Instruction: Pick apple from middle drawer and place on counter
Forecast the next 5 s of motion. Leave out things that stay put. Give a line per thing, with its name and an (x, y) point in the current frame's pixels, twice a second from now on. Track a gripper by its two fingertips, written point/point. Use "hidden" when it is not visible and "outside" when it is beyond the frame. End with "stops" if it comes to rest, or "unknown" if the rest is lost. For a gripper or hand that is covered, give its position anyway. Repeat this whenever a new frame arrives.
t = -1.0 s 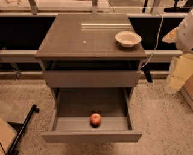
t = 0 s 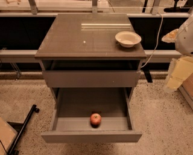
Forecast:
robot gripper: (167, 91)/(162, 40) (145, 99)/(147, 55) (126, 101)/(131, 62) (119, 100)/(126, 66) (114, 104)/(122, 72) (103, 110)/(113, 79) (98, 113)/(108, 85) (92, 115)/(104, 91) (87, 117)/(99, 96) (87, 122)/(98, 102) (87, 126)/(99, 108)

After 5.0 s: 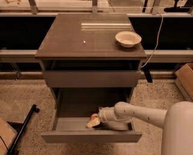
red apple: (96, 119) (96, 120) (96, 120) (103, 113) (117, 100) (132, 78) (142, 56) (137, 51) (132, 47) (121, 41) (111, 40)
robot gripper: (87, 126)/(99, 108) (88, 124)/(97, 112) (90, 123)/(97, 114) (97, 115)/(103, 107) (111, 102)/(117, 93) (125, 82)/(130, 70) (134, 62)/(138, 47) (128, 57)/(135, 42) (123, 53)/(131, 38) (112, 46)/(119, 32) (103, 44)/(109, 31)

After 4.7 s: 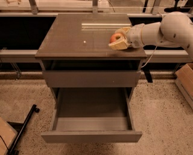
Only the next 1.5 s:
red apple: (118, 41) (108, 39) (102, 39) (100, 39)
robot gripper: (109, 45)/(116, 31) (100, 43)/(106, 31) (95, 42)/(100, 31) (93, 42)/(98, 31)

